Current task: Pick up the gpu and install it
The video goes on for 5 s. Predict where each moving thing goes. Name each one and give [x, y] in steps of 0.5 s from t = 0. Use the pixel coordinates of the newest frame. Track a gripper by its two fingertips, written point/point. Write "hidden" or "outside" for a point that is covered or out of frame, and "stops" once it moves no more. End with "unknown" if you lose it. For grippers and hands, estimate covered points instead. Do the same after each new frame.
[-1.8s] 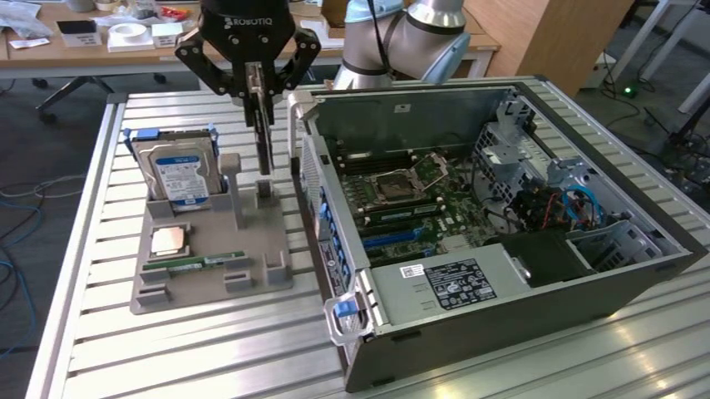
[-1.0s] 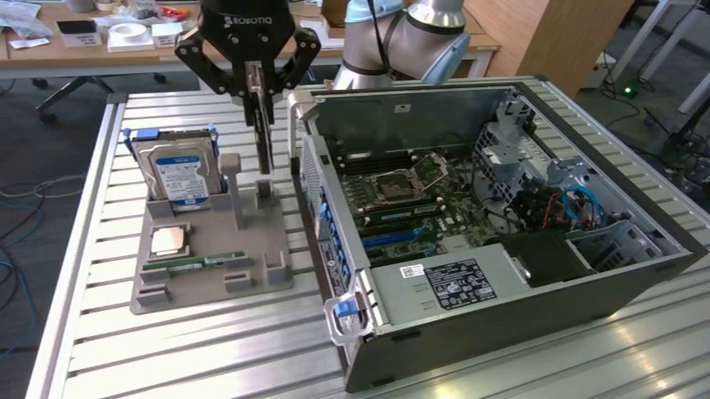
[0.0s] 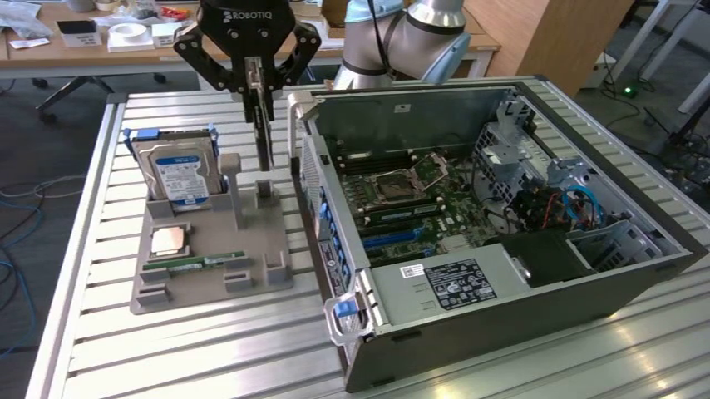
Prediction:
graphics card: [261, 115] [261, 115] [261, 114] [264, 114] [268, 114] [273, 113] [279, 113] [288, 112] [297, 112] [307, 111] [315, 111]
gripper: [266, 115]/[251, 116] [266, 114]/[251, 115] [266, 113]/[251, 114] [266, 113]/[251, 114] [270, 113]/[255, 114] [277, 112]/[262, 113] [284, 112]/[269, 113] [292, 111]/[277, 112] [300, 110]/[285, 111] [309, 110]/[294, 111] [317, 109]/[303, 110]

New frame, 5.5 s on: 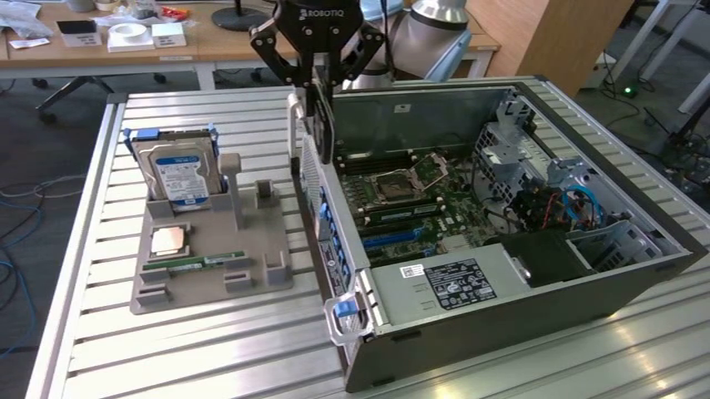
graphics card: [322, 110] [328, 110] [334, 109] [340, 109] [347, 108] [353, 107] [360, 107] [369, 106] [376, 105] [383, 105] [390, 105]
gripper: [324, 108]/[310, 109] [330, 108]/[316, 109] [336, 107]/[322, 108] [342, 107]/[328, 108] [347, 107]/[333, 108] [353, 106]/[339, 107] [361, 105]/[347, 106] [368, 105]/[355, 106] [376, 104]/[362, 105] [383, 104]/[370, 105] [390, 103]/[377, 104]

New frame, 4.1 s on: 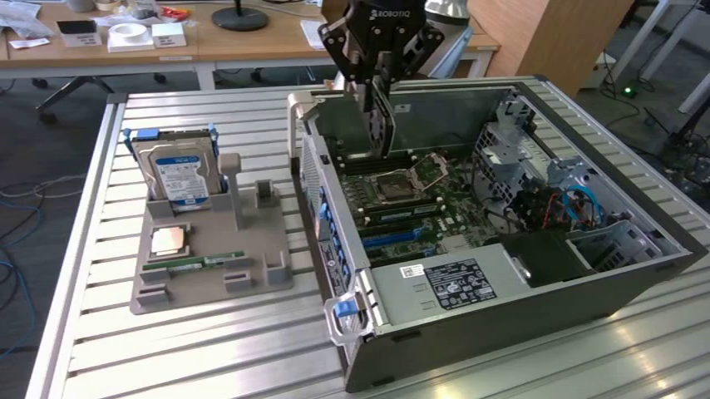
graphics card: [377, 105] [384, 105] [391, 105] [398, 104] [409, 103] [417, 103] [424, 102] [432, 101] [438, 100] [448, 99] [460, 98]
gripper: [377, 104]/[364, 105] [384, 104]/[371, 105] [391, 103]/[379, 104] [400, 103]/[387, 103] [408, 102]/[396, 103] [416, 101]/[404, 102] [425, 101]/[413, 101] [432, 100]/[420, 101] [439, 100]/[427, 100] [446, 99]/[435, 100] [464, 98]/[453, 98]

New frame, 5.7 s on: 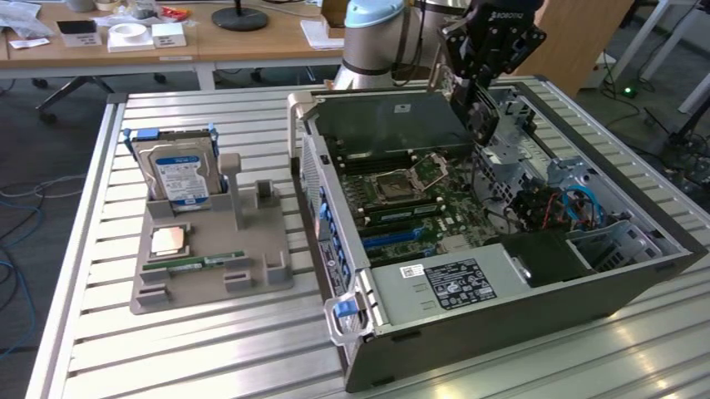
graphics card: [472, 96] [473, 96] [475, 96] [477, 95] [480, 95] [480, 95] [480, 95] [483, 95] [486, 95] [490, 94] [495, 94]
gripper: [474, 97]/[462, 98] [476, 97]/[465, 97] [476, 97]/[465, 97] [480, 96]/[469, 97] [484, 96]/[473, 97] [484, 96]/[473, 97] [484, 96]/[473, 97] [486, 96]/[475, 97] [491, 96]/[480, 97] [495, 96]/[484, 97] [499, 96]/[489, 96]

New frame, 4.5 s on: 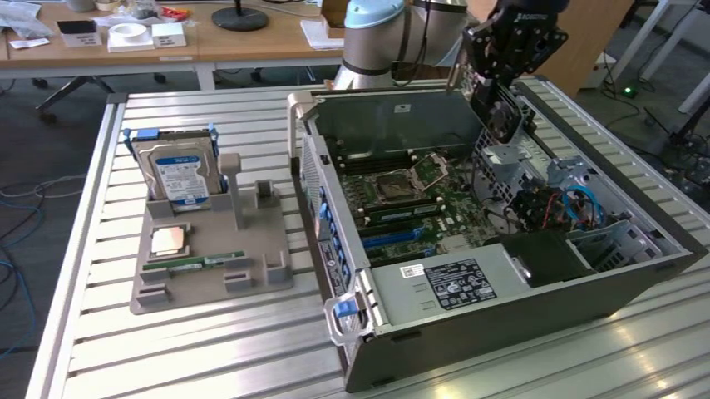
graphics card: [490, 94] [495, 94] [499, 93] stops
gripper: [495, 96]/[484, 97] [499, 96]/[489, 96] [504, 96]/[494, 96] [511, 95]/[500, 96] stops

